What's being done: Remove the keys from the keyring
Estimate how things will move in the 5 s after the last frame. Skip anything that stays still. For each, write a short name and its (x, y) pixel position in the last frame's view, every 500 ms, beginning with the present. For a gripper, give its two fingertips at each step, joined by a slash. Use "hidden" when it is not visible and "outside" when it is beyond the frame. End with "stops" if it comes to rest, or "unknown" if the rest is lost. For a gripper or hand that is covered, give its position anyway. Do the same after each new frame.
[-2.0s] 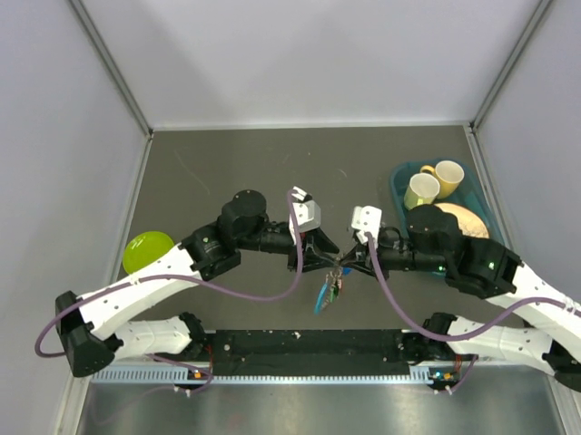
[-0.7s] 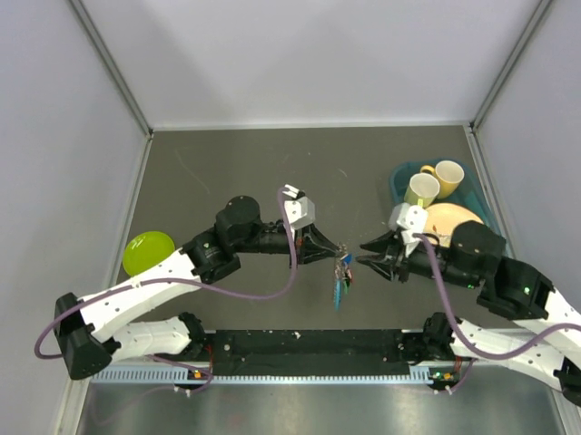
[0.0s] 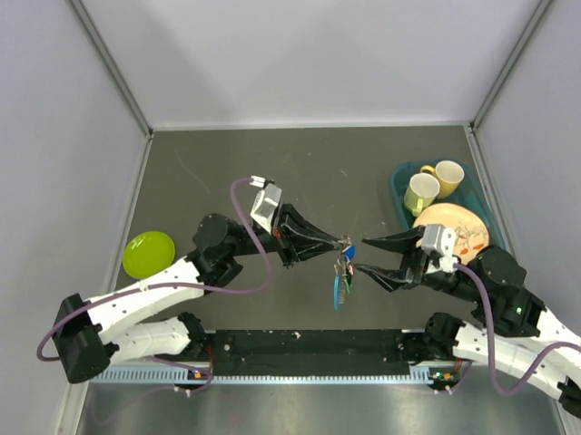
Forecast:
large metal keyring with blue handle: (341, 275) (338, 271) (336, 269) (336, 268) (334, 264) (332, 259) (330, 253) (327, 248) (328, 255) (326, 261) (326, 264)
blue key: (349, 252) (349, 251) (350, 250) (352, 248) (350, 247) (349, 247) (344, 242) (339, 238) (338, 241) (340, 246) (342, 250)
red key: (351, 270) (349, 269) (347, 269) (347, 270) (345, 265) (343, 261) (341, 256) (340, 251) (339, 256) (340, 261) (340, 263)
green key: (347, 283) (342, 280) (340, 278) (340, 277) (338, 272) (336, 268) (335, 263) (334, 260) (334, 265) (335, 267) (334, 270)
robot's left gripper: (343, 244)/(343, 244) (344, 239)/(344, 239) (344, 240)/(344, 240) (345, 238)/(345, 238) (343, 230)/(343, 230) (340, 225)/(340, 225) (339, 222)/(339, 222) (335, 219)/(335, 219) (336, 225)/(336, 225) stops
robot's right gripper: (355, 262)/(362, 240) (357, 244)/(360, 235) (351, 241)/(353, 235) (350, 239)/(350, 239) (348, 236)/(348, 236) (345, 241)/(345, 241) (341, 240)/(341, 240) (357, 243)/(362, 232) (345, 235)/(349, 227) (341, 235)/(346, 226) (336, 236)/(339, 229)

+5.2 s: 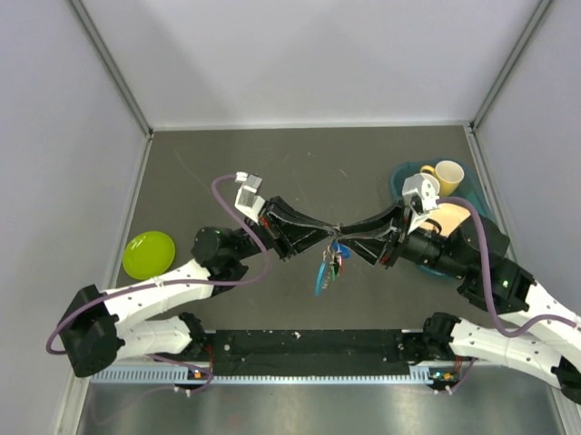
large metal keyring with blue handle: (327, 264) (321, 263) (325, 269) (325, 279) (322, 283) (324, 287) (322, 284) (318, 276) (314, 272) (316, 276) (319, 273)
blue key: (343, 251) (340, 247) (340, 257) (340, 267) (336, 272) (337, 275) (334, 270) (326, 258) (324, 253) (332, 263) (331, 259)
red key: (340, 264) (342, 264) (340, 273) (340, 281) (333, 286) (334, 289) (332, 284) (330, 273) (327, 268) (327, 279) (330, 276)
green key: (333, 271) (333, 268) (333, 276) (332, 285) (326, 290) (328, 294) (327, 289) (326, 279) (323, 279) (317, 285) (324, 283)
robot's left gripper: (337, 229)/(337, 229) (336, 228)/(336, 228) (341, 235)/(340, 245) (332, 234)/(333, 247) (333, 252)/(332, 259) (333, 262)/(332, 263) (333, 261)/(333, 261) (326, 244)/(326, 244) (318, 236)/(318, 236) (326, 245)/(326, 245) (326, 244)/(326, 244)
robot's right gripper: (336, 235)/(339, 229) (335, 232)/(335, 232) (336, 242)/(336, 242) (337, 255)/(337, 255) (333, 262)/(333, 262) (333, 264)/(333, 264) (338, 261)/(341, 251) (360, 253)/(365, 235) (338, 249)/(346, 225) (333, 255)/(338, 228) (336, 254)/(338, 238)

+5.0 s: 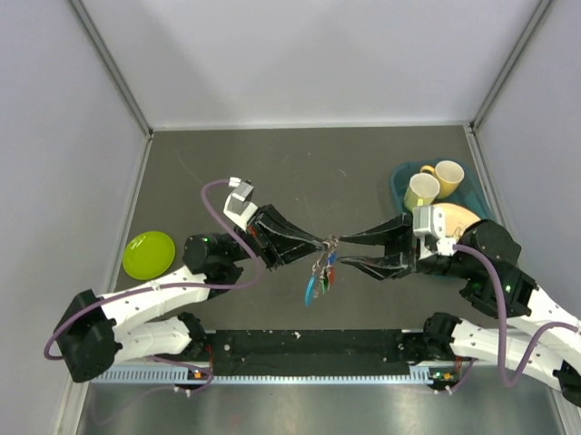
large metal keyring with blue handle: (320, 273) (317, 271) (313, 273) (315, 269) (319, 265) (321, 265) (314, 254) (304, 233) (268, 220) (259, 218) (252, 225)
blue key: (331, 259) (330, 258) (329, 259) (329, 256) (330, 253) (330, 251) (329, 244) (333, 233) (334, 210) (328, 223) (328, 220)
red key: (330, 275) (328, 274) (325, 275) (327, 271) (330, 268) (331, 266) (326, 253) (313, 236) (275, 211) (264, 204) hidden
green key: (325, 283) (322, 283) (317, 282) (319, 278) (325, 275) (328, 275) (318, 260) (305, 243) (278, 218) (267, 209) hidden
robot's left gripper: (326, 244)/(326, 244) (323, 243)/(323, 243) (323, 242)/(323, 242) (324, 240)/(324, 240) (323, 237)/(323, 237) (324, 236)/(324, 236) (324, 222)/(324, 222) (302, 200)/(302, 200) (258, 190)/(258, 190) (246, 197)/(246, 197) (248, 190)/(248, 190)
robot's right gripper: (337, 255)/(339, 238) (337, 253)/(338, 239) (332, 249)/(334, 238) (333, 249)/(334, 237) (333, 247)/(334, 239) (329, 242)/(329, 242) (325, 242)/(325, 242) (340, 224)/(340, 224) (337, 200)/(337, 200) (327, 213)/(332, 212) (325, 198)/(350, 191)

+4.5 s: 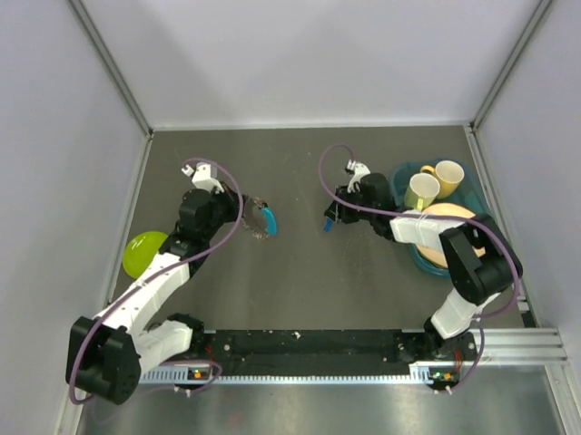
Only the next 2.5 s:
large metal keyring with blue handle: (259, 218) (251, 226) (248, 234) stops
robot's left gripper: (245, 196)/(245, 196) (247, 191)/(247, 191) (234, 204)/(240, 201) (250, 192)/(270, 196) (263, 212)/(278, 228) (262, 209)/(277, 227)
robot's right gripper: (325, 213)/(333, 212) (327, 197)/(351, 190) (352, 209)/(381, 204) (370, 218)/(399, 214) (371, 226)/(400, 220) (371, 224)/(399, 218)

